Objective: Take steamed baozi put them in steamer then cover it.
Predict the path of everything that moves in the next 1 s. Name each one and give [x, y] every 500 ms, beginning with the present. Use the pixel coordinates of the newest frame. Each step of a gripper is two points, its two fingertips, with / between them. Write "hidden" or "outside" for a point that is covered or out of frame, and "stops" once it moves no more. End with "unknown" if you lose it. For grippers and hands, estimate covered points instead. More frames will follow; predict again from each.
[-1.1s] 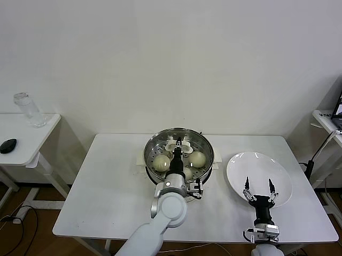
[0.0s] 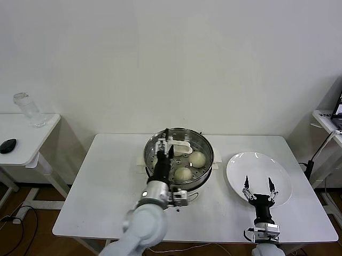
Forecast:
robot's left gripper: [167, 129]/[173, 146] [126, 135]/[145, 148] [97, 157]/[120, 165]
robot's right gripper: [271, 178]/[248, 176] [266, 178]/[244, 175] [262, 178]/[241, 176]

